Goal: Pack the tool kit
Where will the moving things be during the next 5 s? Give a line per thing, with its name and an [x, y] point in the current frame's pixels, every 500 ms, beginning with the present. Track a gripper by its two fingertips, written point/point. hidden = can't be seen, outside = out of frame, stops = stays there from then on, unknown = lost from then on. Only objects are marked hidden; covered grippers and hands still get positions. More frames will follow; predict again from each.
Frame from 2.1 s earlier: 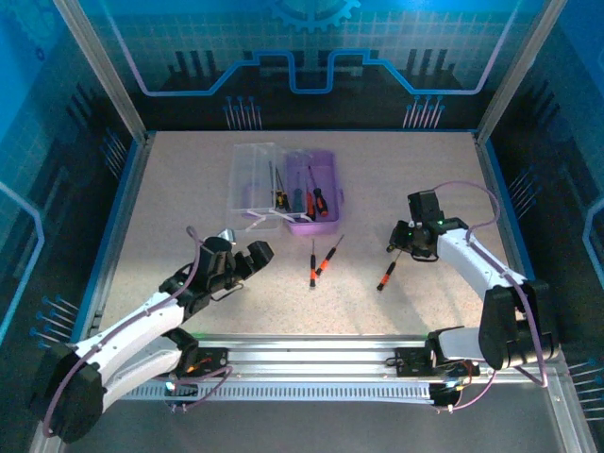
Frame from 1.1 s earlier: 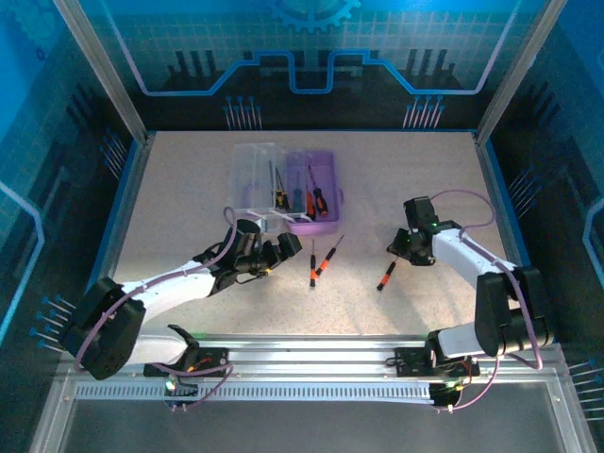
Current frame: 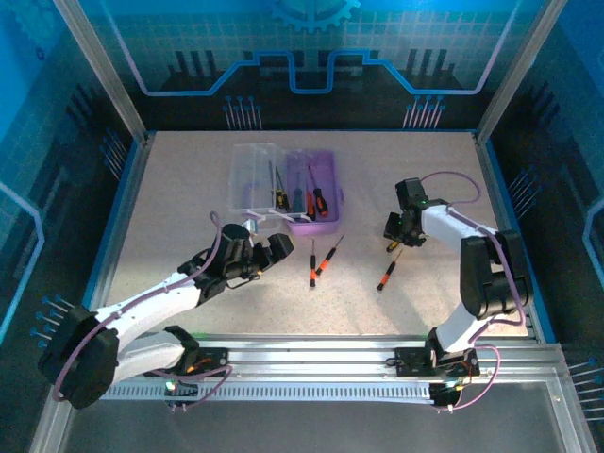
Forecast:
black and yellow screwdriver: [401, 239] [401, 238] [401, 234] [385, 218] [340, 204] [295, 190] stops
robot's left gripper: [270, 260]/[292, 245] [270, 260]/[292, 246] [268, 261]/[290, 247] [248, 254]/[271, 239] [214, 264]/[238, 246] [211, 269]/[236, 251] [219, 267]/[244, 251] [251, 261]/[272, 253] [289, 263]/[311, 264] [300, 256]/[317, 258] [300, 261]/[314, 263]
robot's right gripper: [391, 235]/[401, 238] [392, 237]/[402, 241] [398, 241]/[401, 243] [380, 212]/[382, 212] [298, 187]/[301, 187] [292, 193]/[300, 193] [297, 193]/[306, 192] [349, 223]/[358, 224] [378, 233]/[387, 236] stops

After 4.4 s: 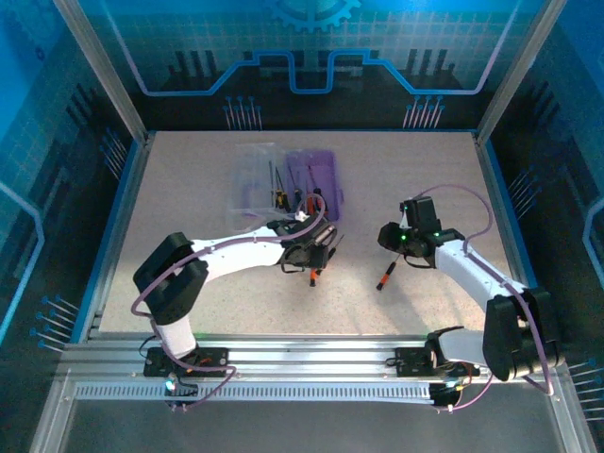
orange and black precision screwdriver: [312, 264] [310, 263] [308, 262] [306, 260] [301, 260] hidden [257, 177] [262, 179] [270, 184] stops
robot's left gripper: [301, 256]/[319, 258] [299, 260]/[314, 262] [302, 263]/[315, 265] [303, 264]/[307, 264] [300, 262]/[304, 264] [279, 236]/[284, 237] [254, 180]/[260, 180] [263, 180]/[268, 180] [264, 185]/[271, 185] [263, 182]/[271, 182] [243, 174]/[262, 171]
robot's right gripper: [383, 236]/[391, 239] [380, 235]/[388, 238] [380, 236]/[388, 238] [380, 236]/[388, 238] [365, 238]/[378, 243] [355, 232]/[368, 237] [357, 234]/[370, 238] [362, 236]/[374, 240] [363, 238]/[376, 242] stops

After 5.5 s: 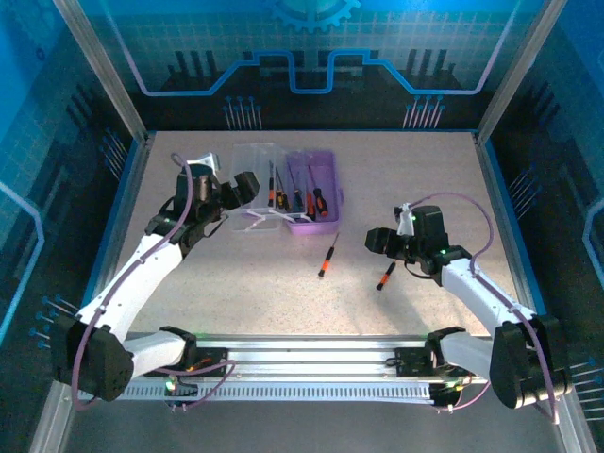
robot's left gripper: [222, 190]/[252, 179] [260, 227]/[280, 226] [287, 242]/[304, 246] [314, 261]/[328, 268] [320, 249]/[333, 256] [314, 252]/[327, 259] [316, 258]/[328, 263] [320, 261]/[327, 264] [320, 264]/[323, 265] [321, 261]/[324, 262] [321, 249]/[324, 251]
robot's right gripper: [367, 238]/[382, 242] [374, 239]/[388, 245] [377, 238]/[391, 245] [380, 238]/[394, 245] [382, 239]/[396, 246] [384, 243]/[399, 250] [385, 242]/[399, 250] [386, 242]/[400, 250] [386, 242]/[401, 249] [383, 241]/[397, 248] [374, 239]/[387, 245]

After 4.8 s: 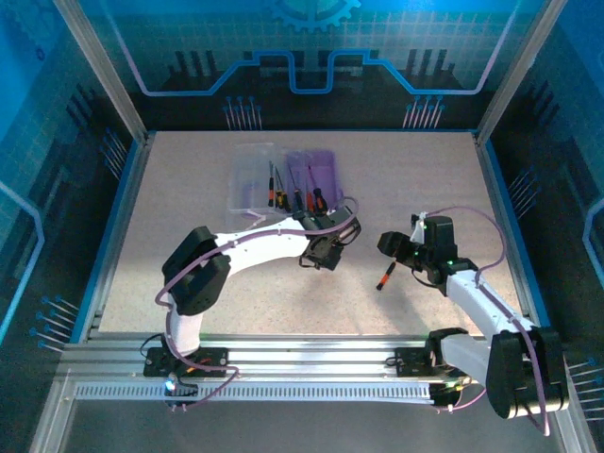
orange and black precision screwdriver: [326, 249] hidden hidden hidden [263, 179] [263, 182] stops
robot's left gripper: [322, 256]/[325, 257] [313, 237]/[316, 239] [270, 194]/[273, 195] [256, 182]/[260, 183] [257, 187]/[262, 187] [256, 189]/[261, 189] [257, 192]/[262, 192] [255, 185]/[262, 185] [273, 188]/[283, 189] [350, 252]/[358, 256] [379, 269]/[388, 274]
robot's right gripper: [380, 241]/[394, 248] [355, 243]/[366, 247] [354, 241]/[366, 245] [359, 241]/[371, 245] [360, 244]/[373, 248] [361, 244]/[374, 247] [361, 244]/[374, 247] [361, 244]/[374, 247] [365, 247]/[379, 251] [411, 248]/[426, 258] [419, 247]/[433, 259]

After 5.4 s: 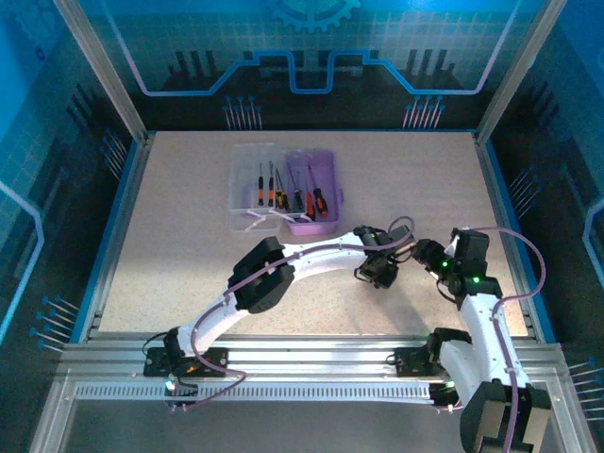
orange and black precision screwdriver: [387, 270] hidden hidden hidden hidden hidden hidden hidden hidden hidden [265, 187]
robot's left gripper: [376, 276]/[384, 281] [372, 275]/[378, 279] [357, 274]/[359, 275] [342, 255]/[344, 257] [304, 206]/[307, 207] [256, 185]/[260, 186] [258, 191]/[262, 191] [262, 195]/[266, 195] stops
robot's right gripper: [417, 248]/[430, 260] [419, 246]/[432, 258] [416, 246]/[428, 258] [411, 243]/[423, 254] [375, 242]/[385, 249] [370, 240]/[381, 247] [373, 242]/[384, 249] stops

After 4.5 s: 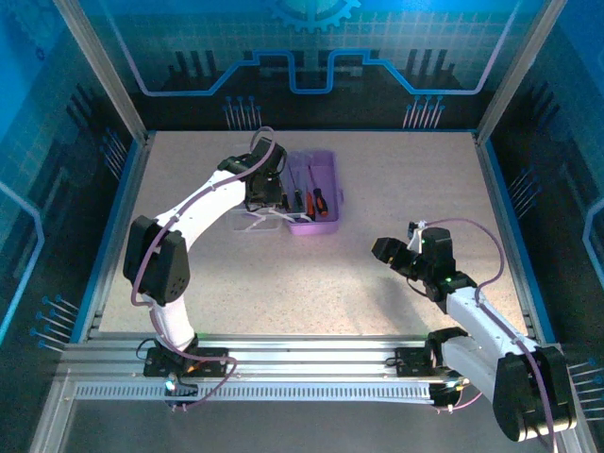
orange and black precision screwdriver: hidden [271, 185] [271, 185] [271, 185] [271, 185] [271, 184] [272, 184] [275, 182] [278, 182] [286, 185] [293, 186]
orange and black precision screwdriver: hidden [257, 186] [257, 186] [257, 186] [257, 186] [257, 185] [258, 185] [261, 183] [266, 183] [274, 185] [281, 186]
orange and black precision screwdriver: hidden [265, 187] [265, 187] [265, 187] [265, 187] [265, 186] [266, 185] [268, 183] [272, 183] [280, 186] [288, 187]
robot's left gripper: [262, 196]/[268, 196] [262, 193]/[269, 193] [207, 205]/[238, 197] [201, 234]/[212, 223] [220, 222]/[227, 215] [227, 219]/[231, 215] [228, 219]/[229, 218] [227, 215]/[227, 215] [220, 207]/[220, 206] [227, 196]/[228, 195] [260, 190]/[267, 190]
robot's right gripper: [374, 245]/[385, 252] [374, 245]/[385, 252] [366, 230]/[379, 236] [348, 202]/[353, 204] [343, 198]/[348, 200] [341, 202]/[346, 204] [352, 202]/[356, 205] [343, 207]/[347, 209] [331, 213]/[335, 215] [324, 221]/[328, 224] [318, 225]/[322, 227]

